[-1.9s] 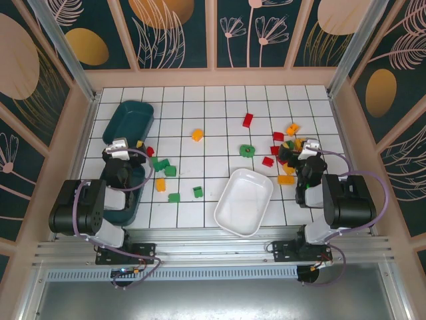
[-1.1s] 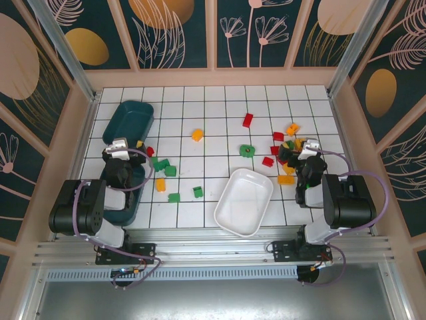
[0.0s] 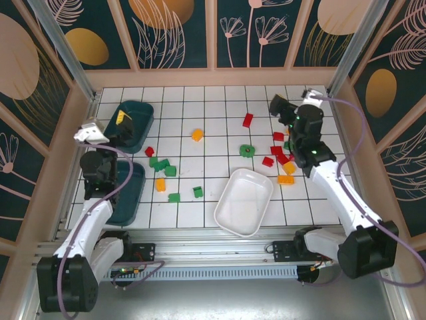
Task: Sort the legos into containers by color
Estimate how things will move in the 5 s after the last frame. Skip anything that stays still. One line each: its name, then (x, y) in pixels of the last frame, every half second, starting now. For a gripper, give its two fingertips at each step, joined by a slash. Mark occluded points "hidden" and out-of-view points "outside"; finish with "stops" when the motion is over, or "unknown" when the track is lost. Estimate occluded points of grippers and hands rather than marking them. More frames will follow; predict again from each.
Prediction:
teal plastic bin: (128, 127) (128, 127) (128, 127) (127, 126) (128, 124) (133, 120) (138, 116) (142, 115) (146, 115) stops
white plastic bin: (244, 202) (244, 202) (244, 202) (236, 195) (229, 177) (221, 143) (213, 108) (206, 107) (199, 114) (192, 121) (190, 123)
small yellow brick: (197, 135) (197, 135) (197, 135) (197, 135) (197, 135) (197, 135) (197, 135) (195, 140) (192, 146) (190, 153) (190, 153)
robot's left gripper: (94, 118)/(120, 112) (111, 124)/(126, 113) (127, 124)/(143, 117) (138, 127)/(150, 124) (140, 121)/(142, 121) (143, 107)/(144, 107) (155, 108)/(155, 108) (162, 105)/(162, 105) (160, 111)/(171, 109) (130, 116)/(149, 109) (128, 166)/(147, 157)
robot's right gripper: (280, 97)/(303, 106) (265, 163)/(280, 171) (258, 193)/(272, 199) (255, 200)/(259, 202) (249, 168)/(250, 168) (241, 108)/(242, 108) (232, 95)/(233, 95) (213, 112)/(214, 112) (211, 113)/(212, 114) (208, 115)/(211, 115) (201, 114)/(208, 116)

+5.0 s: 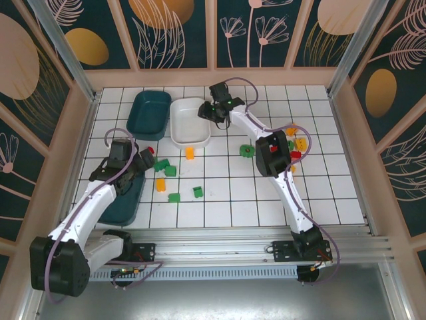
teal plastic bin: (118, 193) (118, 193) (122, 191) (125, 189) (129, 157) (178, 121) (213, 115) (229, 112) (233, 111) (233, 116) (230, 119)
white plastic bin: (190, 123) (191, 123) (190, 117) (190, 111) (190, 116) (189, 116) (189, 116) (189, 115) (192, 111) (189, 112) (188, 112)
robot's left gripper: (128, 167)/(147, 157) (137, 183)/(149, 177) (139, 181)/(143, 179) (136, 161)/(137, 161) (140, 130)/(141, 129) (195, 103)/(196, 103) (242, 96)/(243, 96) (245, 98)/(246, 98) (246, 93)/(246, 93) (237, 99)/(249, 96) (202, 94)/(220, 92)
robot's right gripper: (201, 114)/(208, 116) (207, 122)/(214, 124) (207, 128)/(208, 128) (205, 118)/(207, 118) (201, 121)/(210, 123) (236, 106)/(248, 112) (273, 136)/(285, 144) (274, 133)/(285, 140) (270, 132)/(281, 139) (264, 132)/(275, 139) (246, 121)/(257, 126)

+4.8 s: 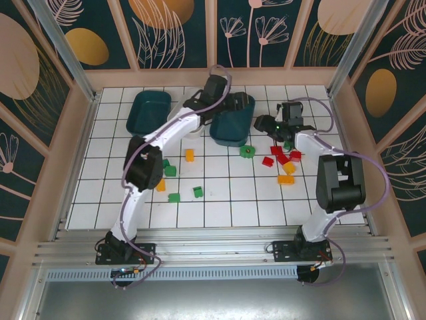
teal plastic bin: (232, 119) (227, 118) (223, 117) (220, 115) stops
long red brick: hidden hidden hidden hidden (246, 120) (247, 122) (240, 118) (231, 112) (224, 111) (218, 109) (218, 109)
robot's left gripper: (226, 101)/(243, 99) (170, 117)/(187, 113) (157, 121)/(175, 116) (163, 127)/(180, 122) (144, 157)/(160, 146) (137, 160)/(153, 149) (136, 167)/(152, 155) (143, 171)/(158, 159) (150, 173)/(165, 161) (154, 172)/(169, 161) (147, 172)/(161, 160)
robot's right gripper: (257, 124)/(268, 130) (239, 127)/(244, 128) (239, 123)/(241, 123) (234, 118)/(244, 121) (246, 106)/(258, 111) (245, 115)/(254, 118) (250, 116)/(255, 118) (218, 100)/(231, 102) (240, 143)/(259, 144) (236, 152)/(255, 153) (238, 153)/(254, 154)

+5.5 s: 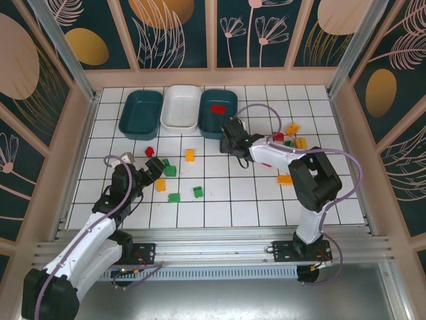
small yellow brick: (190, 155) (190, 155) (190, 155) hidden hidden hidden hidden (145, 122) stops
long yellow brick: (286, 179) (286, 179) hidden (286, 179) hidden (286, 179) (286, 179) (286, 179) hidden (291, 186) (291, 186)
robot's left gripper: (142, 173)/(158, 161) (140, 168)/(157, 155) (147, 168)/(164, 159) (178, 154)/(196, 152) (185, 156)/(192, 156) (160, 110)/(166, 108) (135, 109)/(140, 105) (129, 118)/(145, 104) (156, 160)/(171, 149) (154, 158)/(169, 148) (155, 162)/(170, 151)
robot's right gripper: (226, 145)/(239, 145) (183, 111)/(197, 109) (188, 115)/(206, 111) (234, 148)/(253, 149) (250, 151)/(269, 155) (264, 148)/(281, 154) (263, 148)/(281, 154) (266, 156)/(283, 163) (260, 165)/(275, 170) (263, 159)/(270, 161) (236, 136)/(244, 137)

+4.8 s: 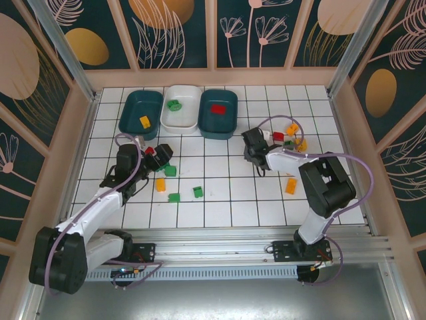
small green brick: (198, 192) (198, 192) hidden hidden hidden hidden hidden hidden (177, 117) stops
robot's left gripper: (154, 159)/(169, 149) (158, 166)/(173, 156) (171, 173)/(189, 169) (189, 192)/(208, 190) (199, 187)/(204, 187) (201, 157)/(207, 157) (170, 113)/(175, 111) (166, 114)/(185, 108) (162, 136)/(180, 128) (153, 149)/(171, 140) (148, 173)/(163, 162)
robot's right gripper: (252, 151)/(260, 153) (217, 121)/(230, 122) (222, 127)/(238, 128) (252, 150)/(268, 154) (263, 150)/(276, 154) (275, 147)/(288, 154) (270, 140)/(283, 146) (270, 139)/(286, 145) (264, 148)/(276, 149) (247, 137)/(257, 138) (210, 111)/(225, 112)

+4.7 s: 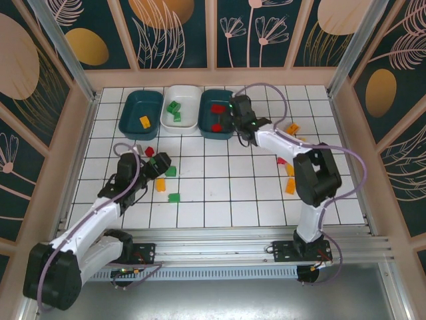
curved yellow brick: (292, 129) (292, 130) (292, 131) hidden hidden hidden (158, 113) (152, 121) (145, 130) stops
robot's left gripper: (150, 168)/(166, 157) (149, 172)/(164, 162) (173, 164)/(188, 159) (169, 162)/(185, 156) (143, 160)/(162, 149) (132, 170)/(143, 152) (134, 169)/(145, 152) (136, 168)/(147, 151) (136, 170)/(147, 155) (148, 178)/(165, 171) (152, 187)/(164, 185)
robot's right gripper: (225, 118)/(234, 119) (213, 110)/(231, 111) (282, 115)/(299, 123) (285, 127)/(296, 133) (270, 120)/(276, 123) (173, 107)/(179, 106) (156, 117)/(161, 115) (145, 121)/(159, 116) (157, 110)/(172, 106) (216, 129)/(231, 129) (232, 136)/(246, 138)

